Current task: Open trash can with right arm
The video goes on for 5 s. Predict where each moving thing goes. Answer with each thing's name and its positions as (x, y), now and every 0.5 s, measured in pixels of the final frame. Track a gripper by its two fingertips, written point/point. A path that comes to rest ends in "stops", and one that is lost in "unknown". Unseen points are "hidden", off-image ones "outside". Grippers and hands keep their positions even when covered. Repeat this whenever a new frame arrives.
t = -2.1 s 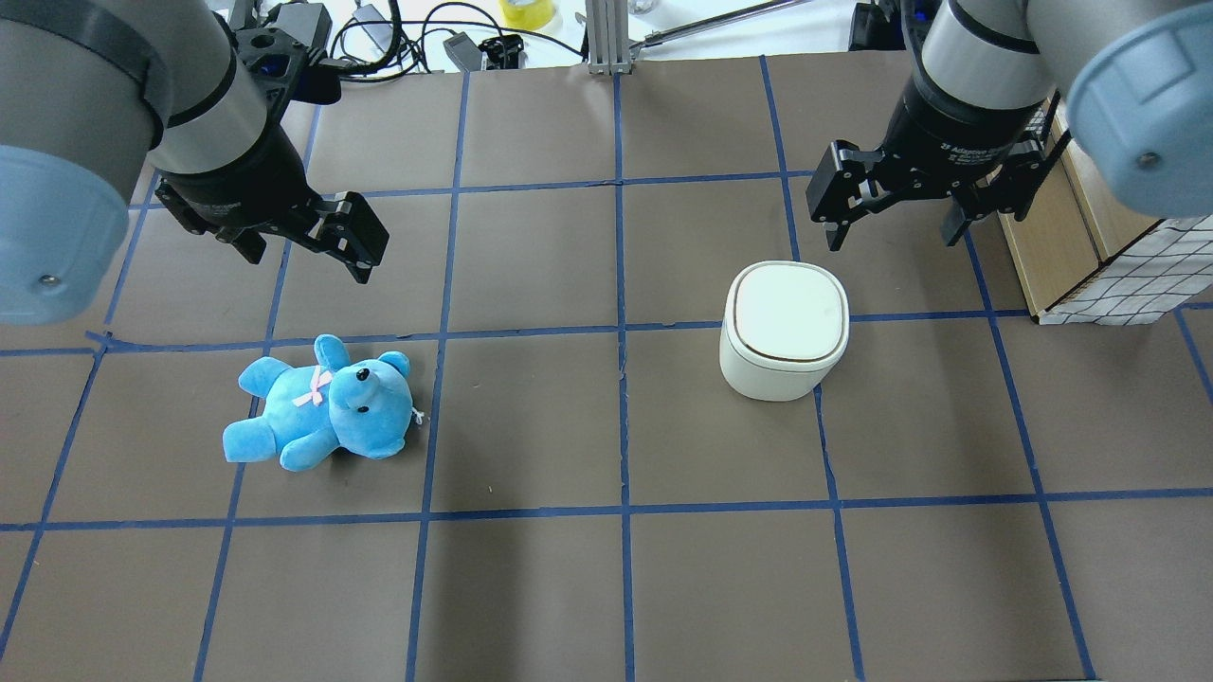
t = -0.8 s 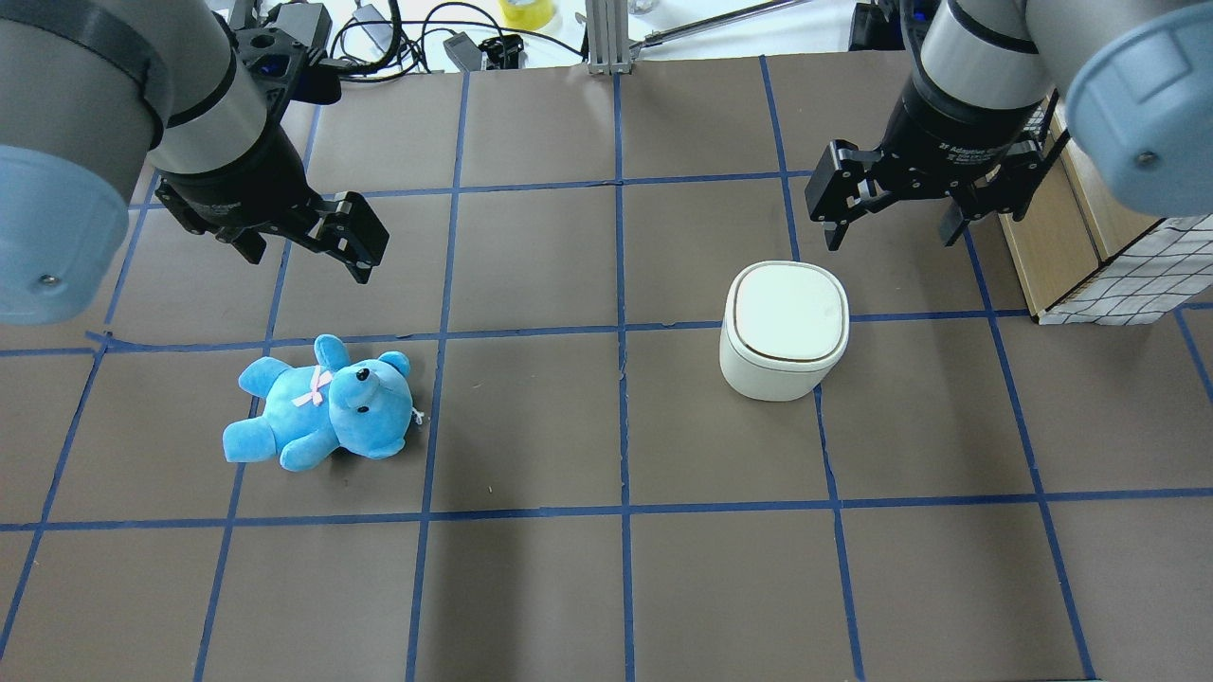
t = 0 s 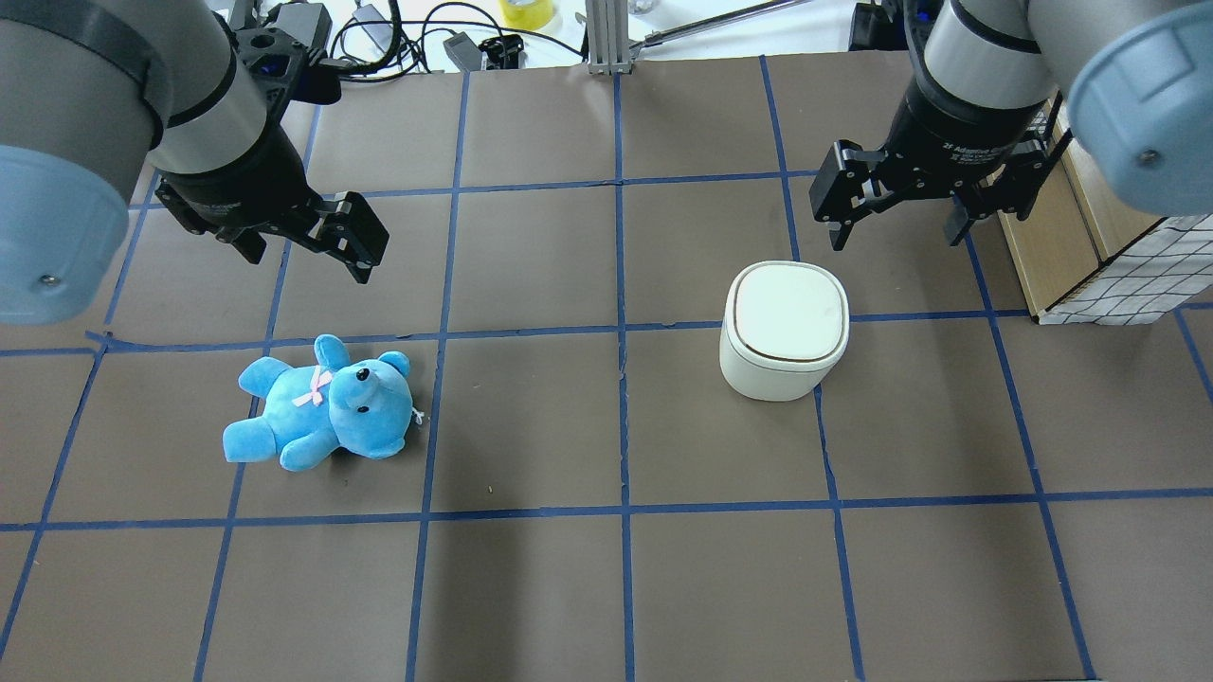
robot's right gripper: (840, 242)/(946, 239) (840, 241)/(946, 238) (840, 241)/(946, 238) (840, 241)/(946, 237) (840, 239)/(945, 236) (866, 245)/(913, 244) (885, 247)/(885, 247) (868, 249)/(869, 249) (846, 266)/(847, 266) (834, 294)/(834, 294) (831, 309)/(832, 309)

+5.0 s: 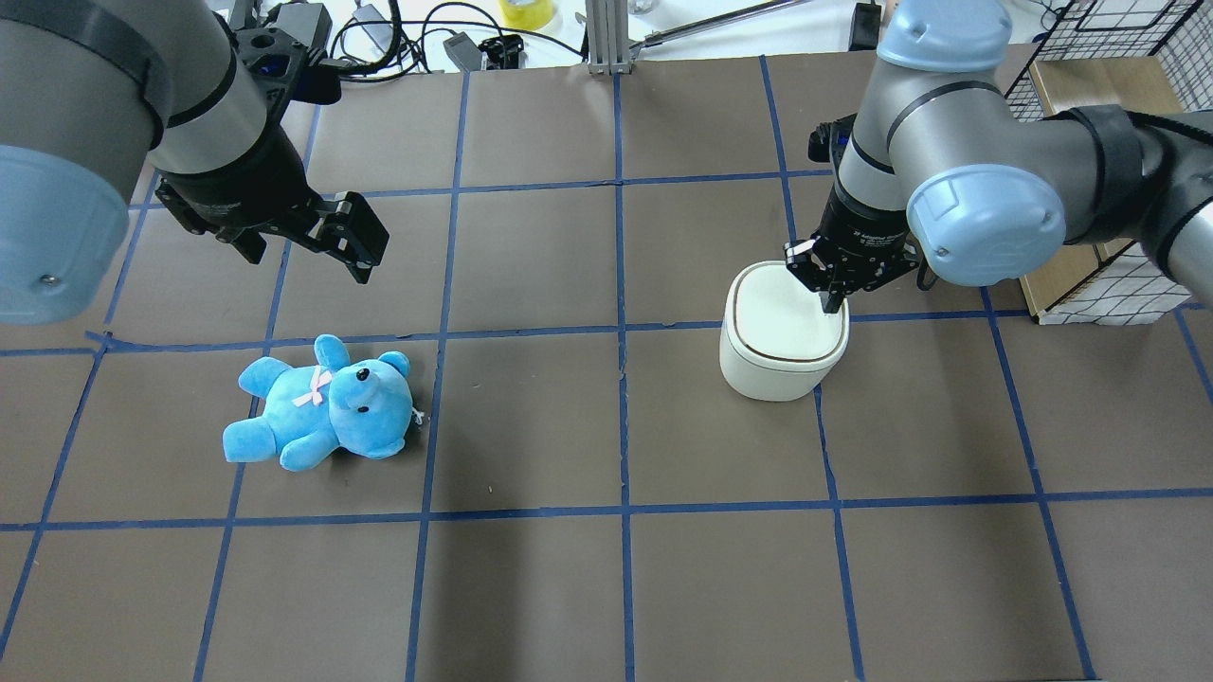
white trash can lid: (787, 309) (787, 309) (787, 309) (787, 309) (787, 309) (787, 309) (787, 309) (782, 303) (770, 288) stops
robot's right gripper: (831, 309)/(832, 309) (829, 314)/(829, 314) (828, 316)/(829, 316) (828, 312)/(829, 312) (833, 273)/(834, 273) (838, 228)/(865, 228) (829, 227)/(925, 227) (831, 239)/(934, 241) stops

